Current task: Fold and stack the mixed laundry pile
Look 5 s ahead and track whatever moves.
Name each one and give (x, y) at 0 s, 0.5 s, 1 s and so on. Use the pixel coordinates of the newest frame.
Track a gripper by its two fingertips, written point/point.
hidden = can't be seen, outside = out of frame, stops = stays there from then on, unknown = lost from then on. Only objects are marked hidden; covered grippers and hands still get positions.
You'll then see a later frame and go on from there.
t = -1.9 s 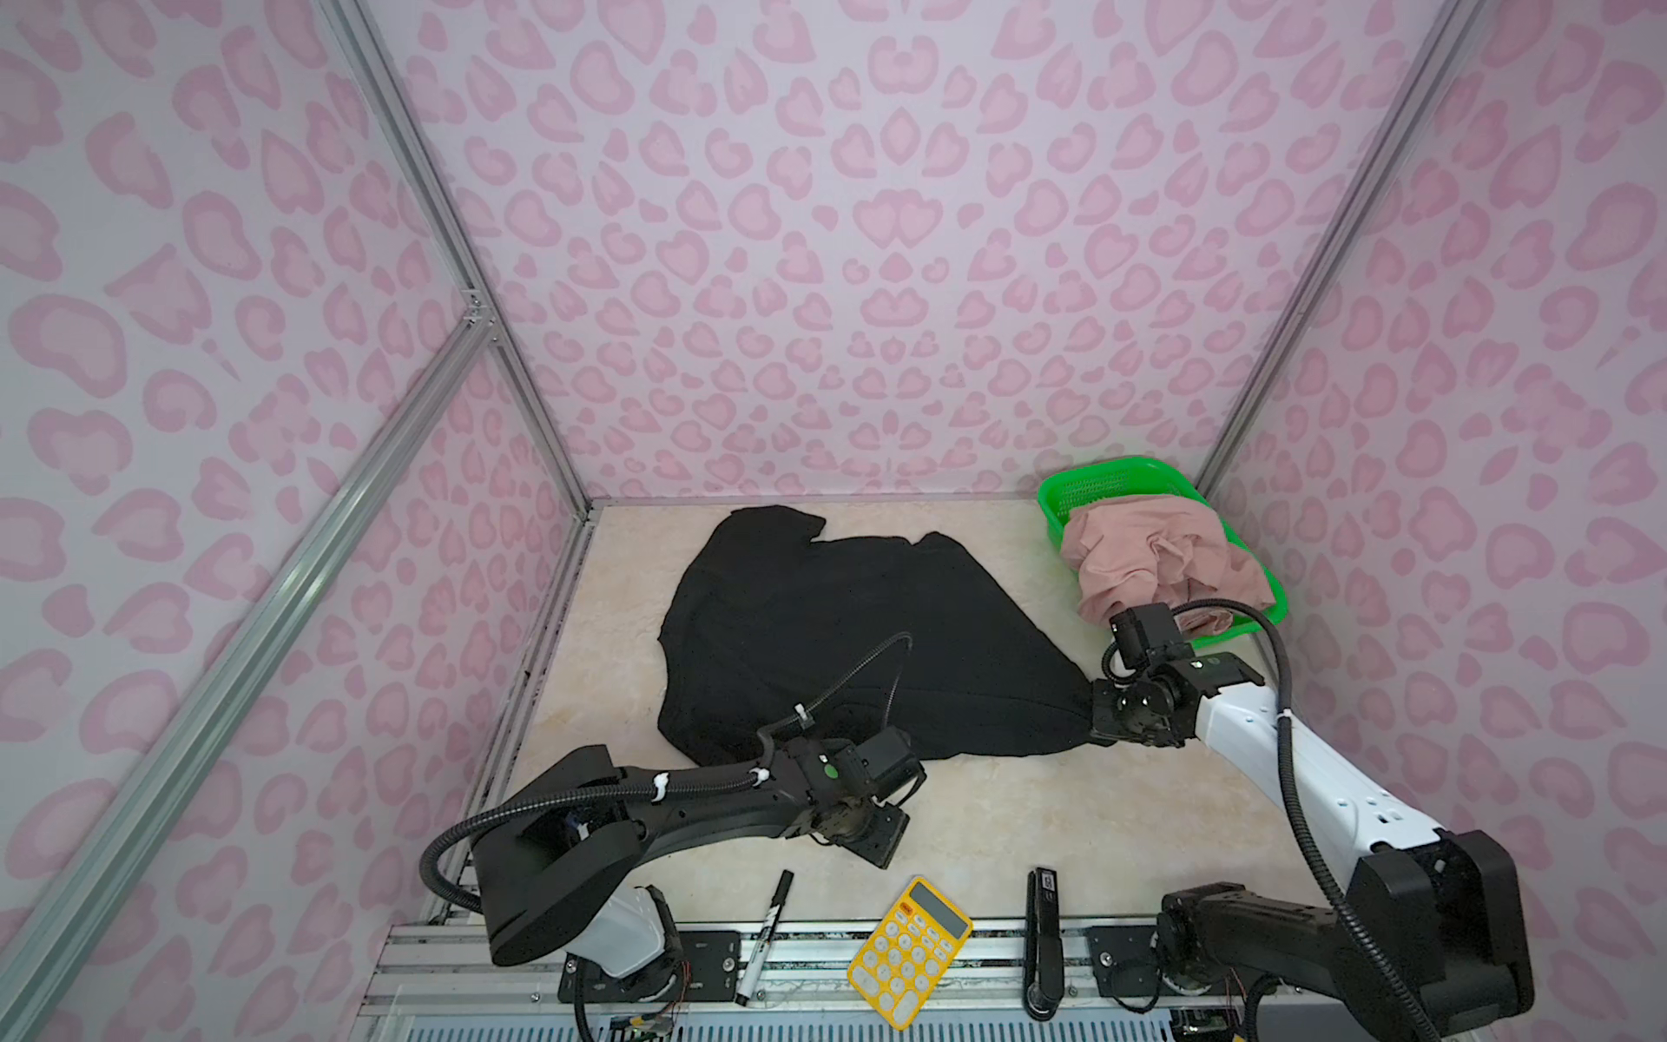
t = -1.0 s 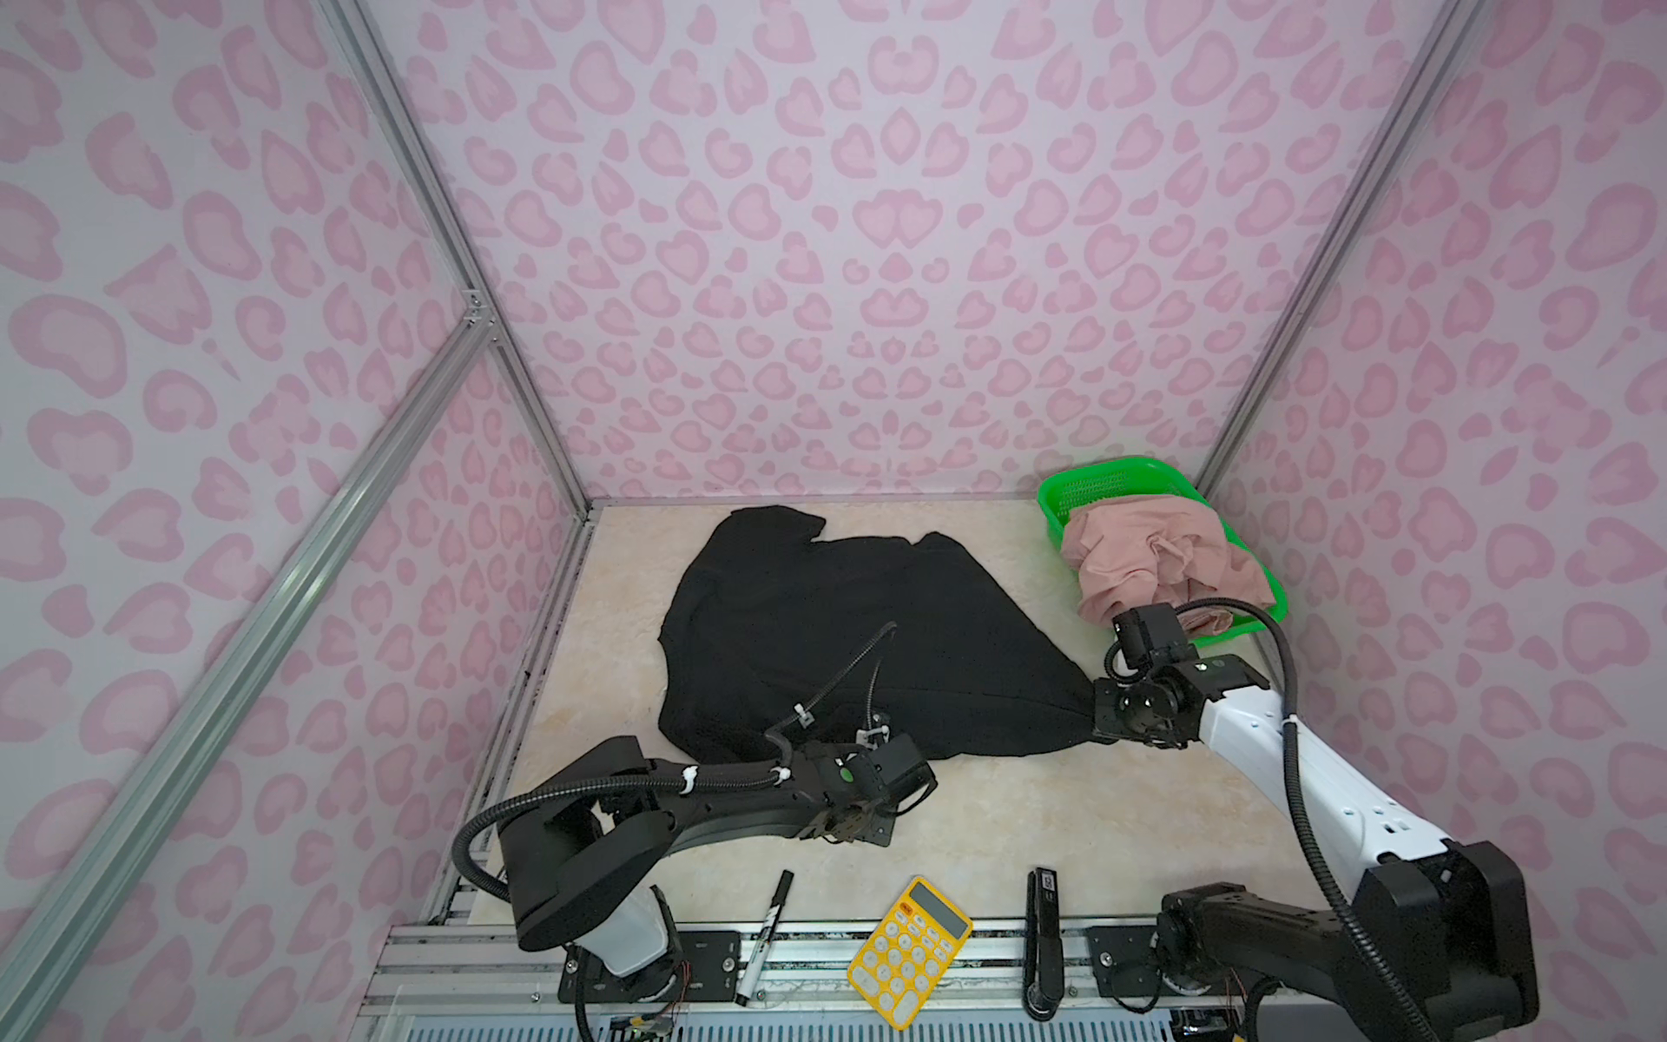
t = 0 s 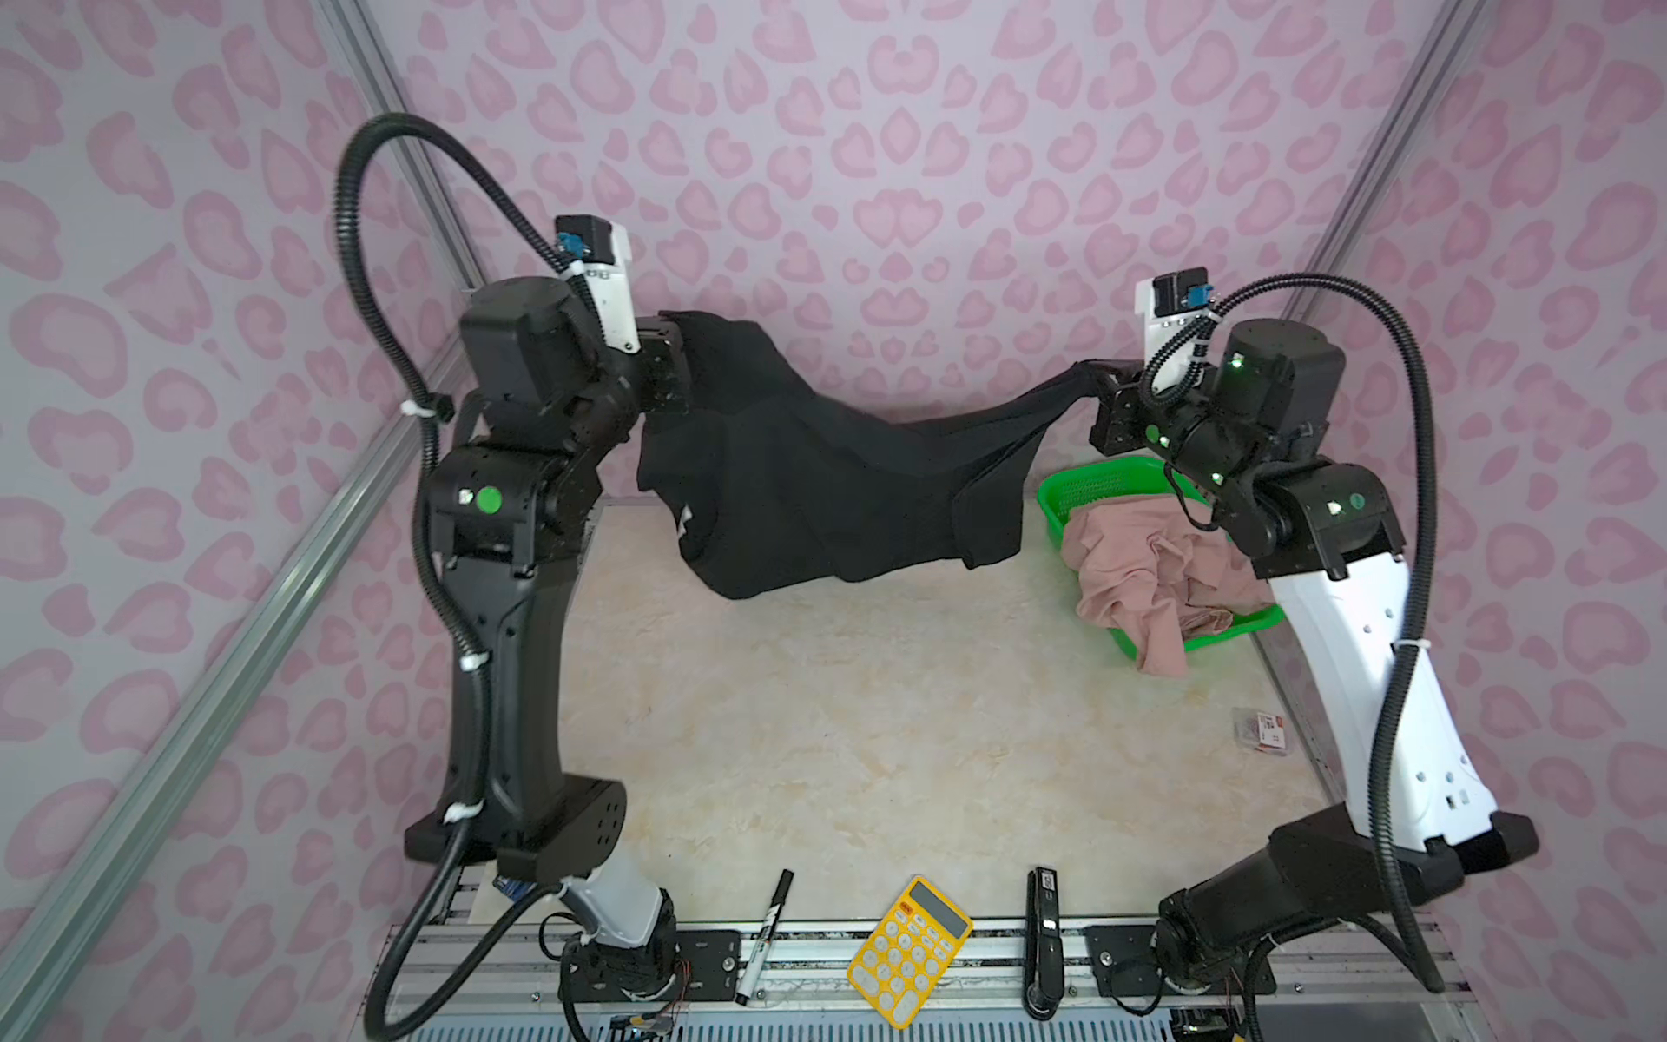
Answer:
black T-shirt: (828, 477) (833, 525) (839, 573) (831, 532) (860, 591) (880, 649) (877, 634) stops
robot's left gripper: (668, 325)/(670, 325) (627, 507)/(628, 507) (639, 357)/(640, 357) (598, 299)/(599, 300) (729, 610)/(730, 610) (734, 691)/(735, 691) (729, 612)/(730, 612) (734, 580)/(754, 574) (670, 659)/(711, 644) (676, 707)/(703, 693) (699, 709)/(712, 701)
robot's right gripper: (1095, 368)/(1097, 367) (1104, 559)/(1106, 558) (1033, 421)/(1035, 421) (1061, 377)/(1063, 376) (1053, 650)/(1054, 650) (1075, 711)/(1077, 711) (1077, 666)/(1079, 666) (1072, 647)/(1073, 648) (1063, 651)/(1096, 652) (1067, 695)/(1098, 694) (1069, 691)/(1085, 691)

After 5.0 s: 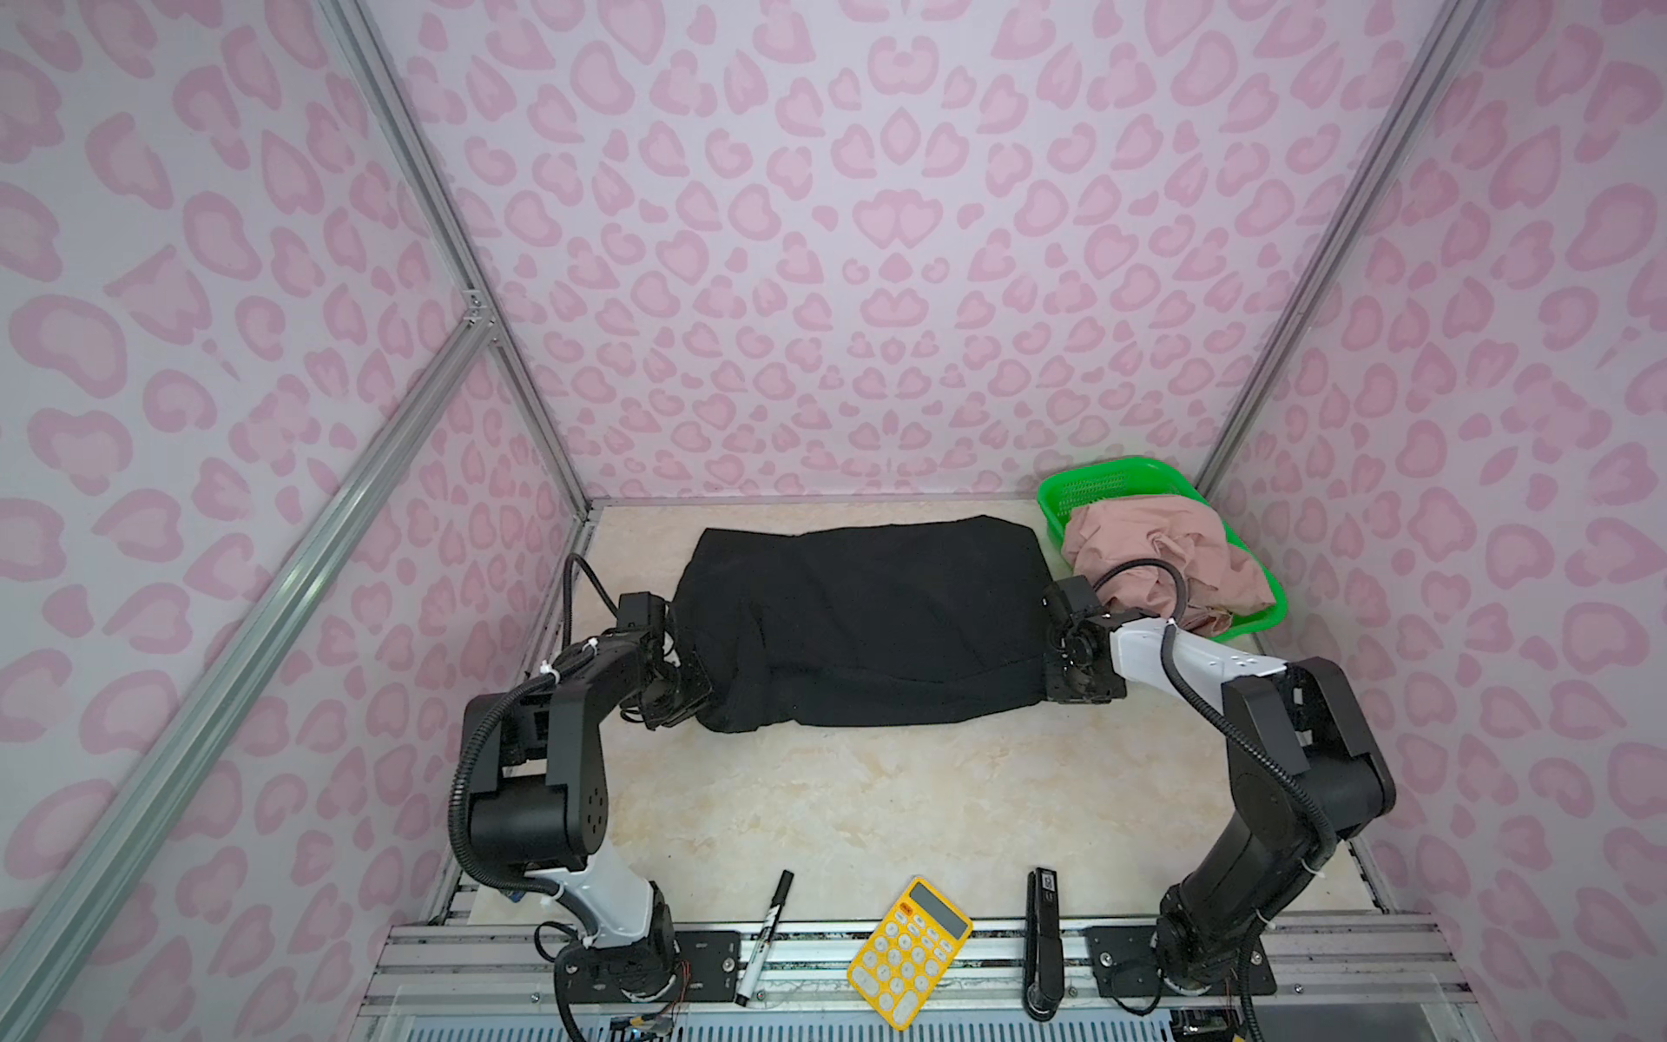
black T-shirt: (867, 625) (863, 631) (865, 636) (865, 636) (869, 641) (878, 654) (880, 656) (880, 656) (872, 655) stops
robot's left gripper: (699, 709)/(712, 701) (667, 690)/(670, 688) (645, 729)/(674, 710) (666, 722)/(674, 715) (630, 698)/(631, 698) (595, 728)/(625, 703) (670, 705)/(713, 691) (688, 733)/(724, 720) (689, 718)/(690, 718) (636, 724)/(673, 703) (633, 707)/(669, 685)
robot's right gripper: (1069, 691)/(1085, 691) (1084, 699)/(1085, 699) (1092, 709)/(1093, 709) (1091, 709)/(1093, 709) (1102, 705)/(1103, 705) (1113, 723)/(1117, 723) (1067, 696)/(1105, 693) (1059, 689)/(1094, 686) (1073, 694)/(1096, 693) (1037, 683)/(1063, 677) (830, 676)/(848, 660)

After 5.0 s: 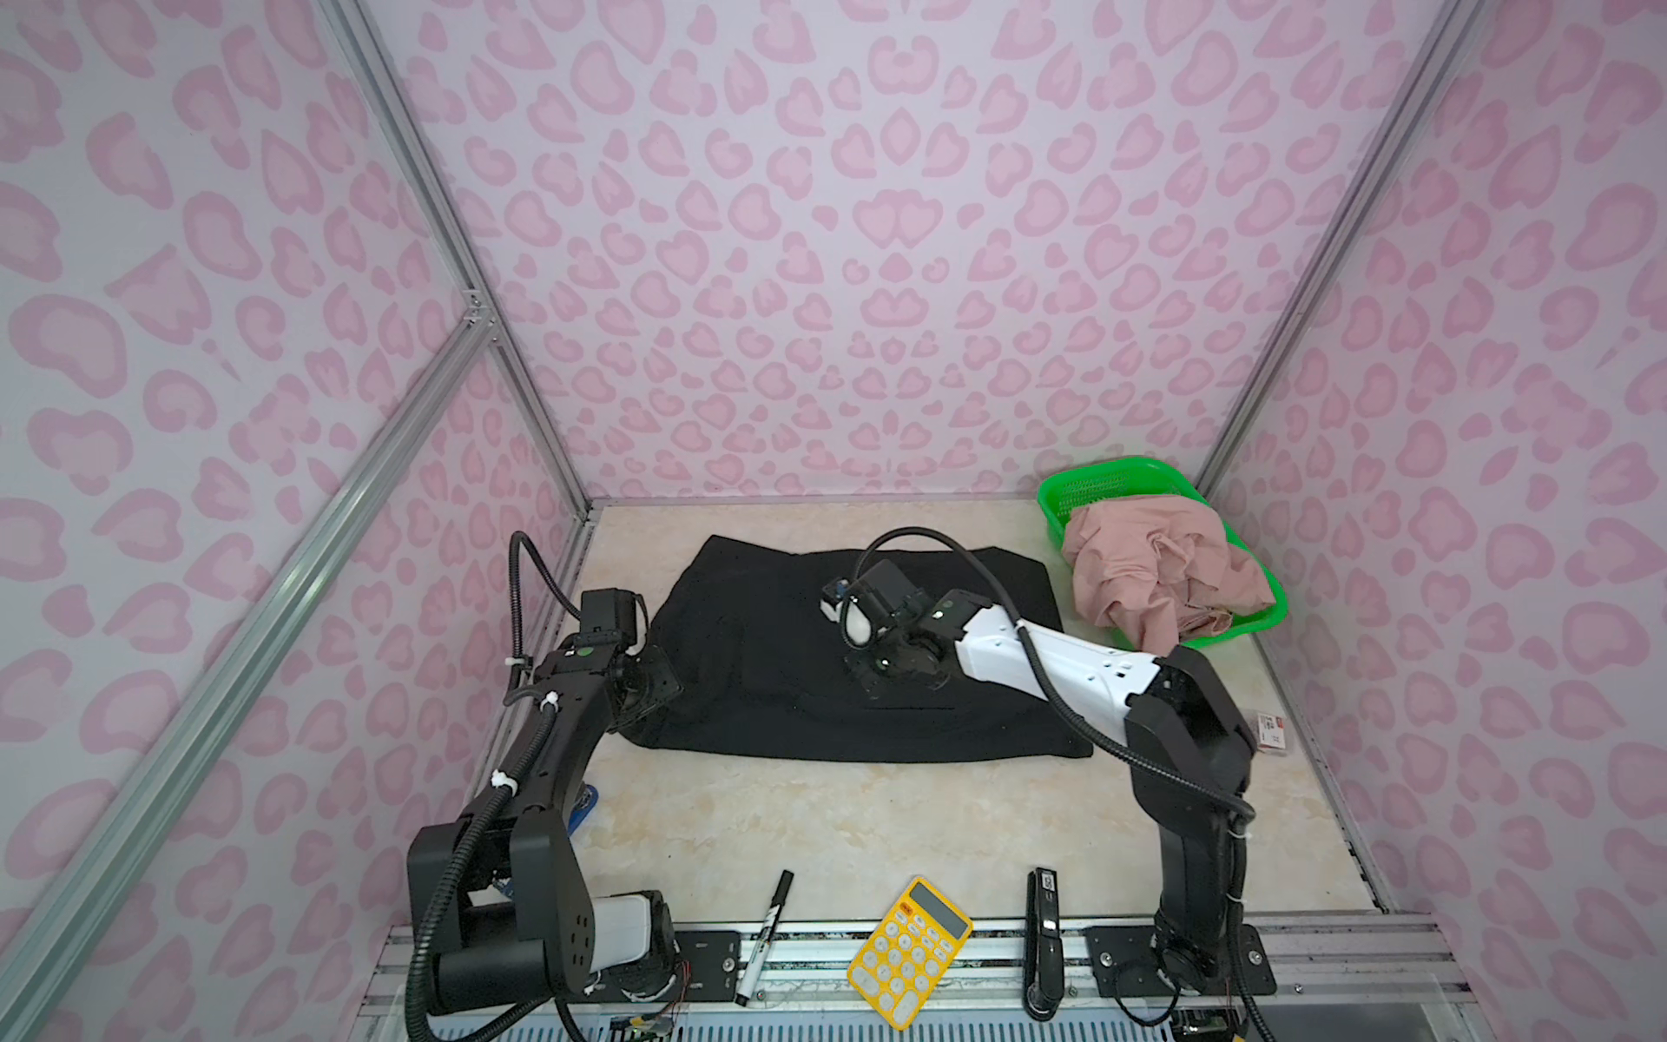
robot's left gripper: (631, 706)/(668, 684) (651, 717)/(677, 698) (654, 723)/(678, 705) (654, 729)/(677, 711) (653, 730)/(676, 712) (651, 732)/(674, 713) (651, 734)/(673, 715) (643, 723)/(674, 697) (615, 715)/(656, 683) (617, 741)/(648, 715) (618, 734)/(626, 727)
robot's right gripper: (846, 674)/(864, 659) (743, 698)/(757, 681) (747, 683)/(752, 678) (760, 670)/(771, 659) (730, 692)/(742, 676) (746, 689)/(753, 680) (778, 635)/(779, 634) (806, 623)/(823, 613) (971, 683)/(1007, 673) (1067, 733)/(1109, 739) (1077, 742)/(1086, 744)

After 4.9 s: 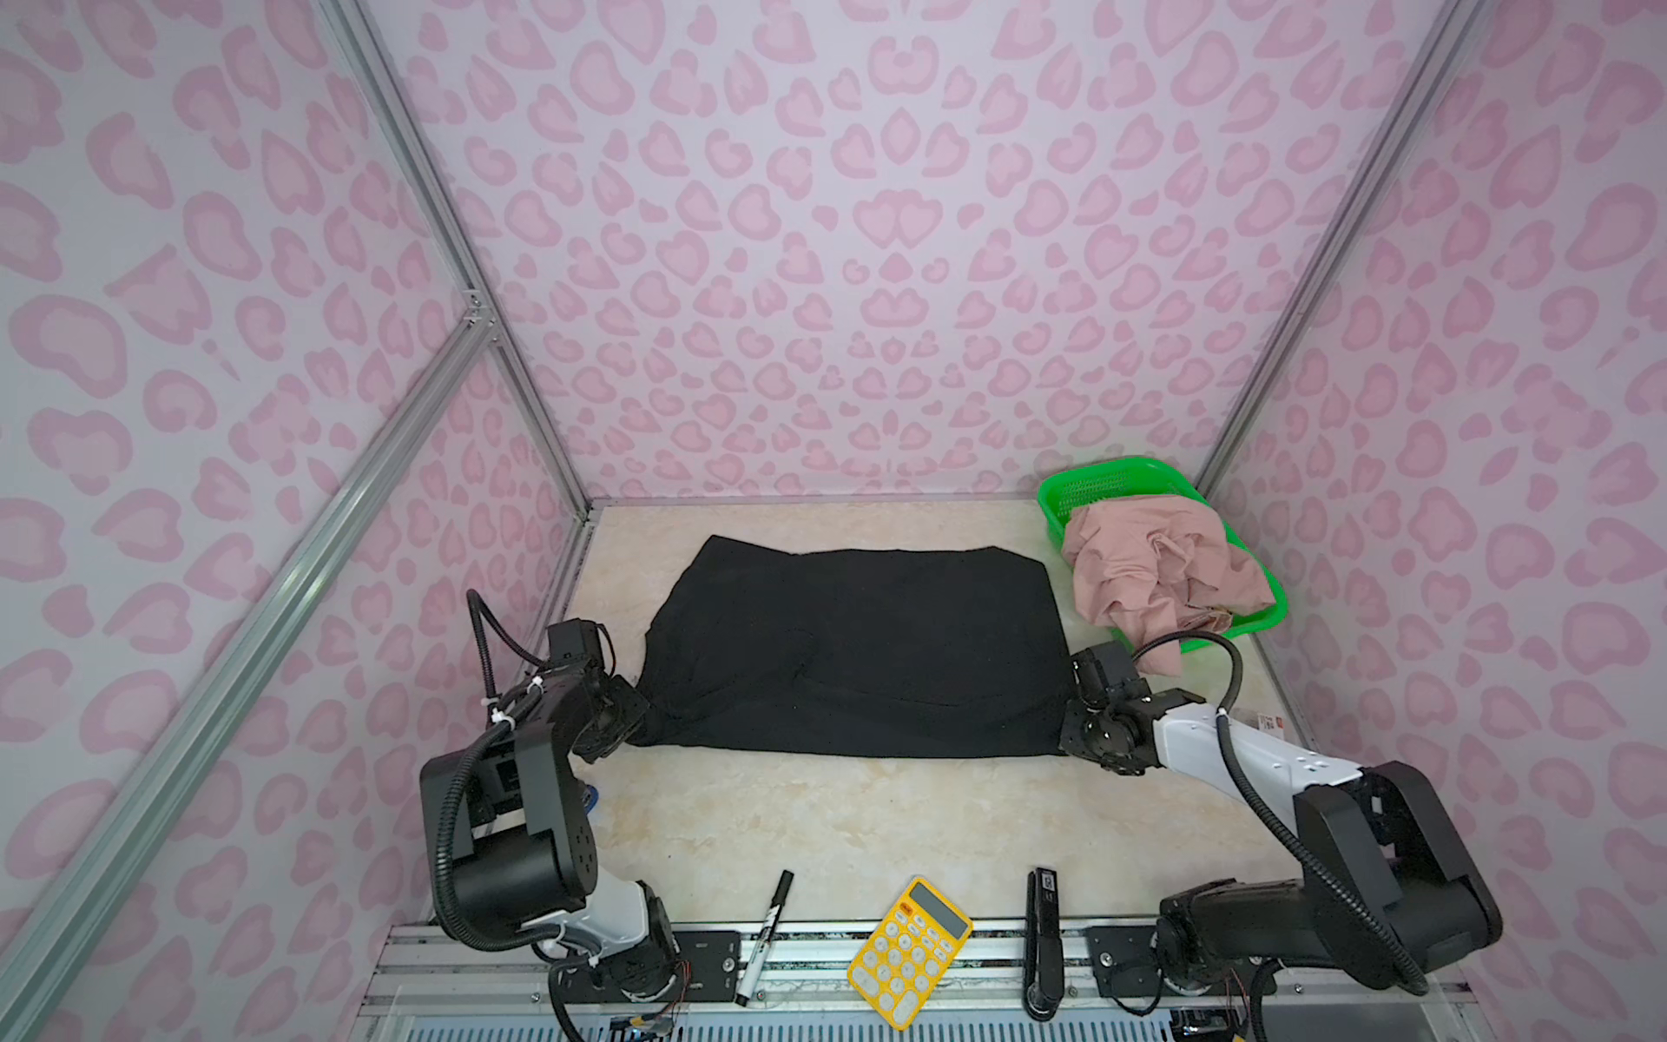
black T-shirt: (857, 651) (873, 667) (880, 672) (880, 672) (858, 676) (836, 680) (823, 683) (823, 683) (823, 683) (827, 680) (839, 672)
robot's left gripper: (616, 736)/(628, 725) (621, 731)/(622, 729) (591, 730)/(614, 702) (650, 653)/(683, 631) (674, 660)/(678, 657) (604, 682)/(613, 675) (583, 618)/(614, 595) (634, 571)/(663, 554) (653, 577)/(673, 563) (670, 572)/(672, 570) (688, 572)/(688, 572)
robot's right gripper: (1074, 739)/(1090, 744) (1110, 760)/(1111, 760) (1122, 765)/(1124, 766) (1119, 756)/(1126, 758) (1118, 755)/(1125, 757) (1093, 764)/(1101, 766) (1002, 634)/(1028, 632) (957, 579)/(983, 577) (957, 575)/(986, 572) (968, 564)/(984, 562) (978, 530)/(979, 530)

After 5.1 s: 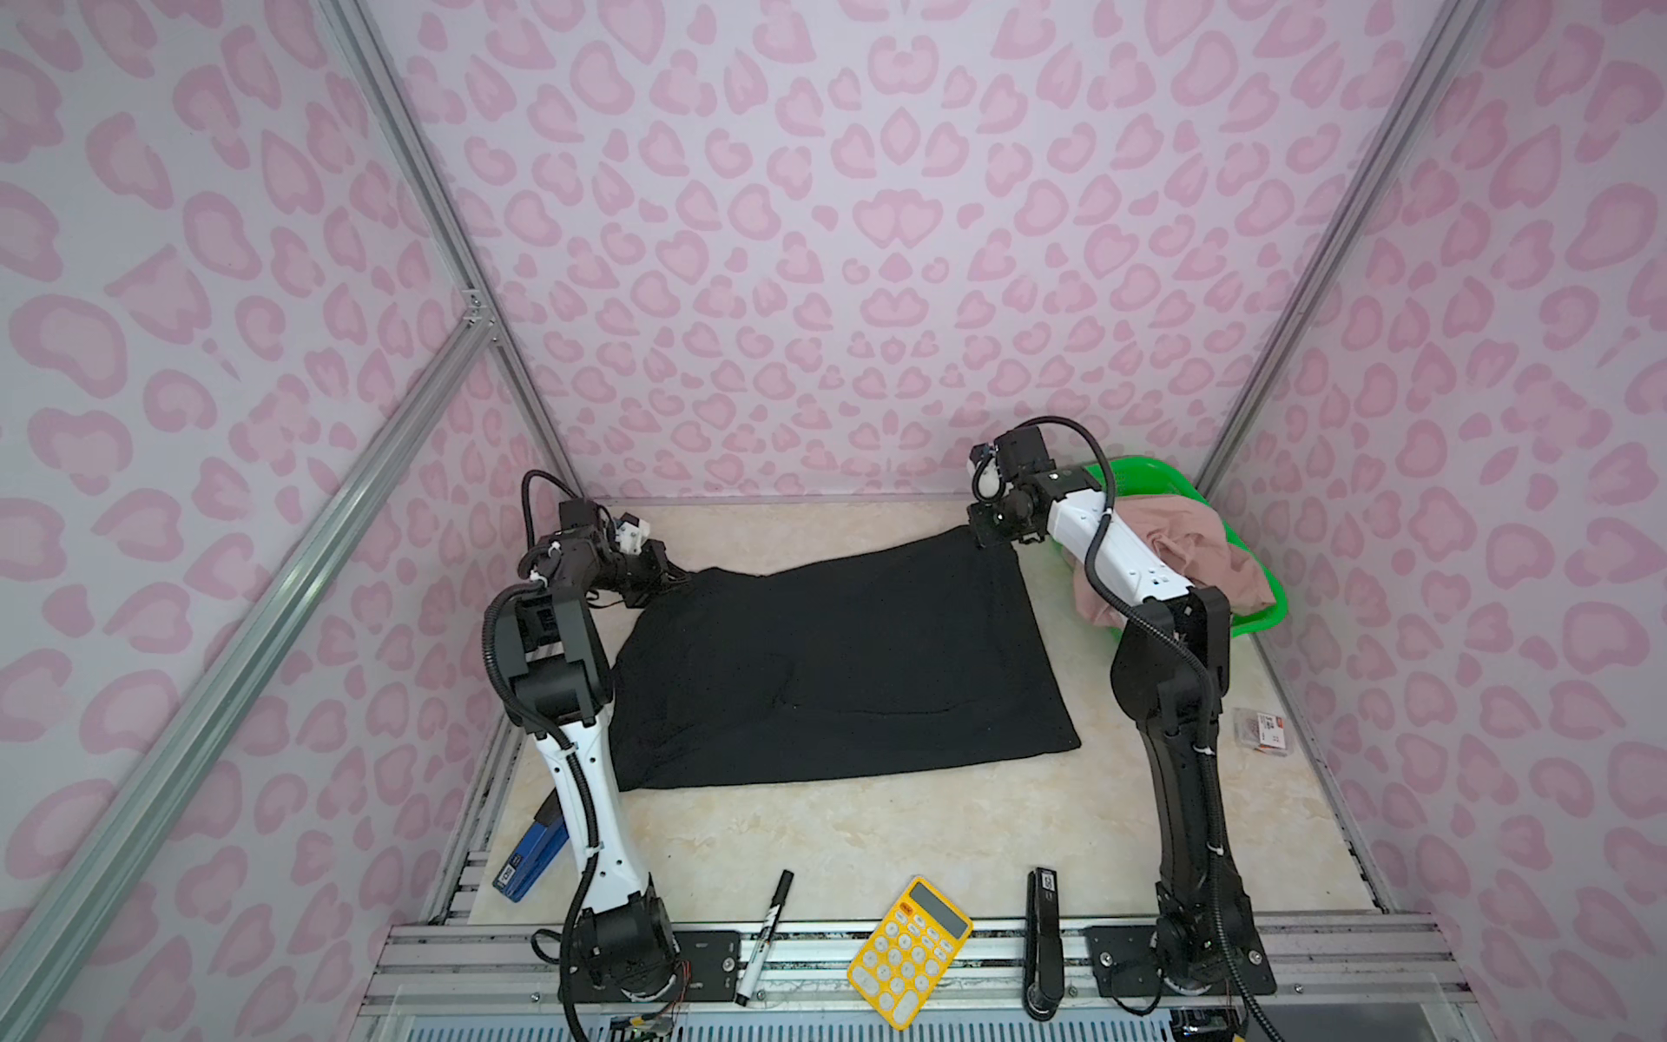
robot's left gripper: (692, 577)/(692, 577) (666, 525)/(666, 525) (676, 575)/(676, 575) (675, 626)/(676, 625) (661, 673)/(672, 665) (646, 661)/(669, 645) stops
robot's right gripper: (979, 530)/(980, 529) (1004, 564)/(1005, 564) (1011, 573)/(1012, 573) (1011, 630)/(1012, 629) (981, 618)/(1006, 610) (967, 653)/(984, 647) (992, 693)/(1005, 690) (1017, 664)/(1044, 662) (1014, 673)/(1033, 671) (1029, 667)/(1032, 667) (1048, 720)/(1050, 720)

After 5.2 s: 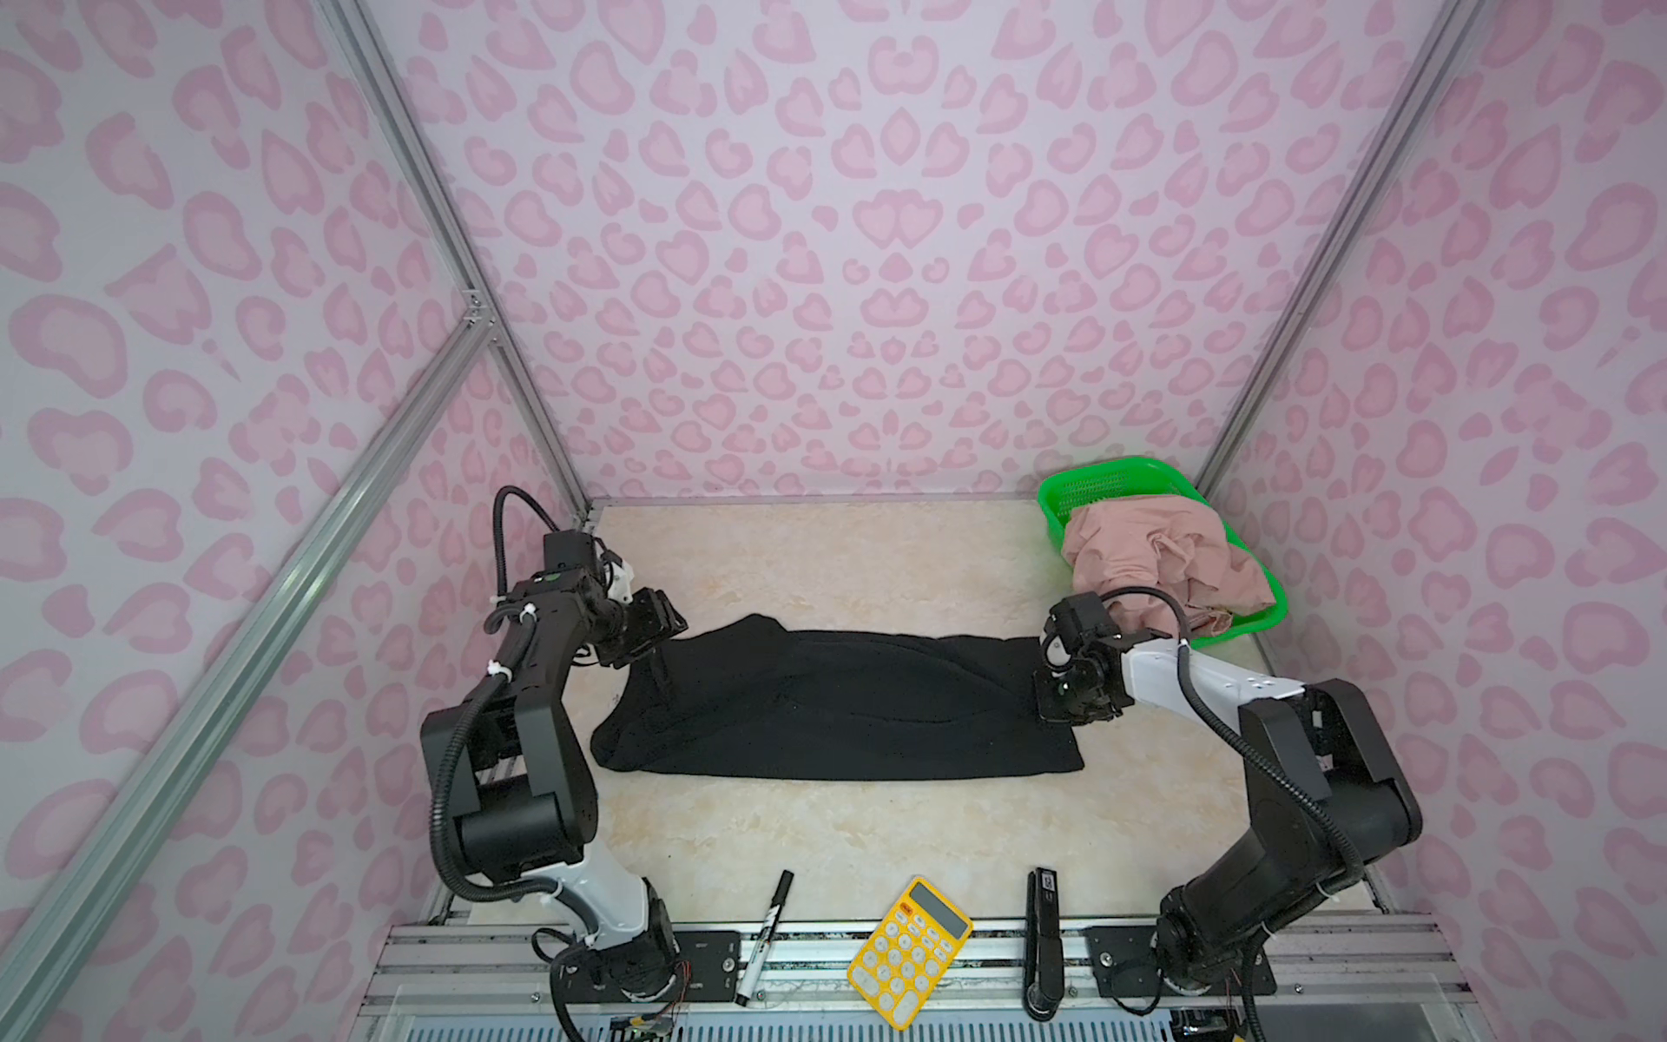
black T-shirt: (839, 703) (839, 703) (839, 703) (839, 703) (839, 703) (831, 688) (826, 672) (834, 674) (837, 671) (839, 676) (839, 696)
robot's left gripper: (656, 644)/(687, 624) (647, 652)/(680, 638) (656, 654)/(684, 642) (661, 655)/(686, 643) (666, 647)/(668, 645) (656, 553)/(657, 553) (677, 474)/(677, 474) (709, 583)/(709, 582) (676, 538)/(677, 538) (688, 545)/(689, 545) (699, 651)/(700, 651)
robot's right gripper: (1044, 715)/(1046, 715) (1039, 708)/(1041, 708) (1039, 708)/(1040, 708) (1039, 708)/(1040, 708) (1039, 705)/(1040, 705) (1032, 649)/(1033, 649) (1023, 579)/(1024, 579) (1035, 606)/(1036, 605) (1017, 536)/(1018, 536) (1032, 576)/(1034, 576) (1049, 656)/(1058, 655)

